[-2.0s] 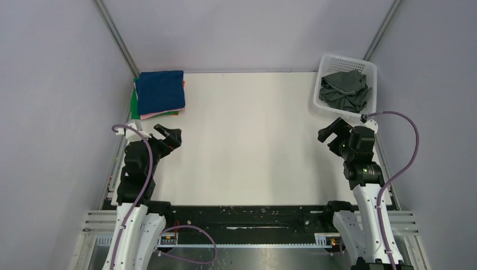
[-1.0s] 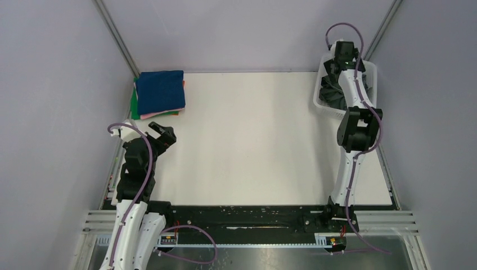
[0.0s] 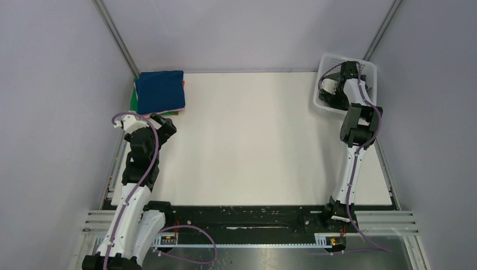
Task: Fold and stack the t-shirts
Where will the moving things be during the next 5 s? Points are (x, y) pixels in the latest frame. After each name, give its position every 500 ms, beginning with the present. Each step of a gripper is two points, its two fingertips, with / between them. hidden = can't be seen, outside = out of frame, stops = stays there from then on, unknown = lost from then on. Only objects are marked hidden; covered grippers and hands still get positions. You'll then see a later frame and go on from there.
dark grey t-shirt: (345, 91) (345, 91) (345, 91) (345, 87) (335, 73) (278, 81) (255, 160) (254, 164) (254, 164) (256, 164) (251, 163)
robot's left gripper: (152, 133)/(169, 119) (153, 133)/(170, 119) (153, 132)/(170, 119) (151, 132)/(168, 118) (148, 136)/(165, 122) (154, 145)/(171, 131) (163, 145)/(179, 131) (199, 156)/(215, 147) (217, 170)/(233, 165) (234, 169)/(234, 169) (228, 167)/(229, 167)
robot's right gripper: (351, 107)/(356, 90) (354, 103)/(360, 89) (356, 98)/(356, 98) (356, 85)/(356, 85) (356, 33)/(356, 33) (306, 30)/(306, 30) (263, 133)/(281, 131) (288, 137)/(308, 141) (282, 158)/(301, 161) (283, 161)/(303, 164) (274, 151)/(284, 153)

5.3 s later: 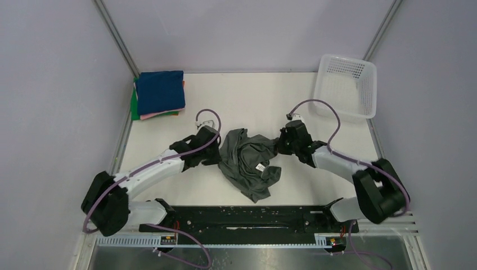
dark grey t-shirt: (248, 162) (253, 147) (256, 147) (257, 166) (257, 169) (255, 166) (259, 152) (263, 142) stops
robot's left gripper: (220, 159)/(220, 159) (194, 113)/(194, 113) (157, 116)/(158, 116) (177, 143)/(198, 135) (192, 144)/(212, 137) (215, 148)/(233, 142) (213, 165)/(231, 159) (196, 165)/(215, 158) (201, 158)/(217, 151) (208, 151)/(214, 148) (209, 149)/(210, 149)
robot's right gripper: (276, 146)/(276, 146) (302, 112)/(302, 112) (341, 123)/(341, 123) (283, 123)/(302, 123) (279, 136)/(300, 138) (270, 172)/(289, 175) (266, 124)/(282, 132) (281, 130)/(300, 136) (285, 174)/(303, 181) (281, 180)/(299, 184) (284, 184)/(300, 189)

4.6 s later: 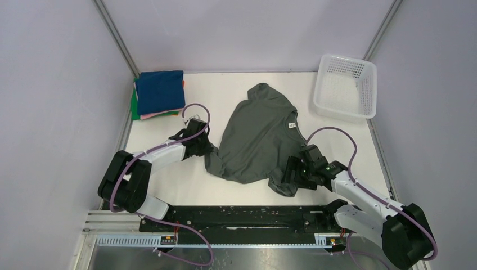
dark grey t-shirt: (262, 142) (262, 142) (262, 139) (261, 137) (258, 164) (246, 171) (255, 162) (253, 157) stops
robot's left gripper: (210, 150)/(212, 149) (207, 150)/(208, 150) (199, 143)/(200, 143) (168, 102)/(168, 102) (124, 111)/(124, 112) (156, 108)/(157, 108) (180, 115)/(181, 115) (187, 102)/(188, 101) (185, 97)/(201, 86) (198, 126)/(215, 116) (194, 140)/(211, 129)
robot's right gripper: (282, 181)/(299, 186) (284, 185)/(296, 188) (299, 173)/(299, 173) (341, 112)/(341, 112) (368, 118)/(368, 118) (337, 112)/(337, 112) (310, 111)/(310, 111) (302, 104)/(302, 104) (285, 85)/(304, 90) (276, 104)/(294, 110) (265, 98)/(281, 105)

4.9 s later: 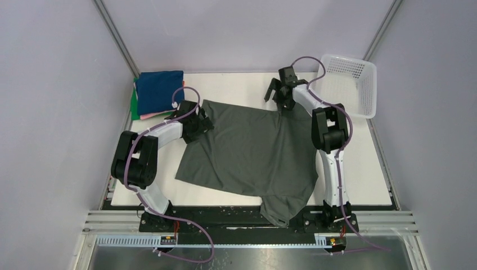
dark grey t-shirt: (254, 155) (253, 153) (253, 151) (253, 144) (251, 132) (251, 131) (251, 131) (251, 131) (251, 131) (249, 133) (247, 134)
robot's left gripper: (196, 138)/(212, 128) (182, 154)/(199, 143) (204, 146)/(219, 135) (210, 138)/(225, 127) (199, 134)/(214, 122) (181, 137)/(197, 123) (173, 171)/(189, 158) (180, 176)/(188, 168) (188, 169)/(189, 168) (181, 171)/(182, 171) (178, 171)/(178, 171)
robot's right gripper: (266, 101)/(282, 108) (272, 104)/(290, 110) (276, 146)/(296, 150) (273, 142)/(292, 146) (272, 122)/(289, 127) (282, 117)/(302, 122) (290, 139)/(309, 143) (287, 139)/(306, 144) (287, 139)/(306, 145) (282, 142)/(301, 147) (278, 165)/(298, 166)

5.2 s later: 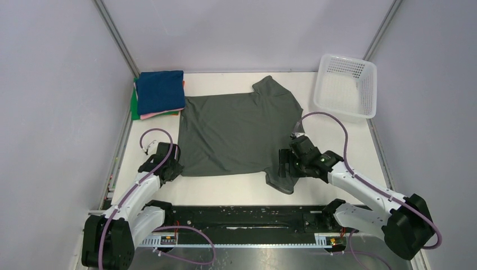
dark grey t-shirt: (247, 134) (246, 135) (245, 138) (245, 149) (245, 146) (245, 140) stops
robot's left gripper: (178, 171)/(178, 171) (178, 172)/(178, 171) (173, 173)/(174, 173) (171, 174)/(171, 173) (172, 173)/(172, 173) (172, 164)/(172, 163) (173, 156)/(173, 156) (165, 154)/(177, 137) (172, 152)/(186, 136) (174, 157)/(188, 142) (176, 154)/(190, 139)
robot's right gripper: (278, 173)/(297, 173) (275, 188)/(289, 185) (282, 190)/(284, 189) (289, 206)/(290, 206) (285, 188)/(285, 187) (289, 170)/(289, 170) (286, 155)/(286, 155) (278, 133)/(289, 132) (271, 148)/(290, 149) (260, 140)/(277, 142) (262, 128)/(279, 134)

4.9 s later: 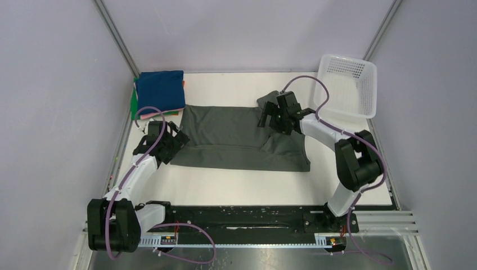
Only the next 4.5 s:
dark grey t-shirt: (244, 138) (245, 138) (249, 142) (255, 157) (255, 165) stops
robot's left gripper: (175, 154)/(189, 139) (192, 150)/(204, 136) (196, 153)/(208, 139) (197, 173)/(211, 159) (198, 182)/(212, 168) (187, 165)/(204, 151) (178, 139)/(191, 130) (182, 137)/(191, 132) (188, 134)/(188, 134) (187, 135)/(187, 135)
robot's right gripper: (259, 125)/(276, 130) (268, 147)/(286, 152) (273, 158)/(291, 163) (281, 174)/(301, 179) (287, 182)/(307, 187) (287, 149)/(307, 155) (273, 110)/(292, 116) (266, 104)/(284, 108) (268, 113)/(286, 115) (274, 120)/(287, 121)

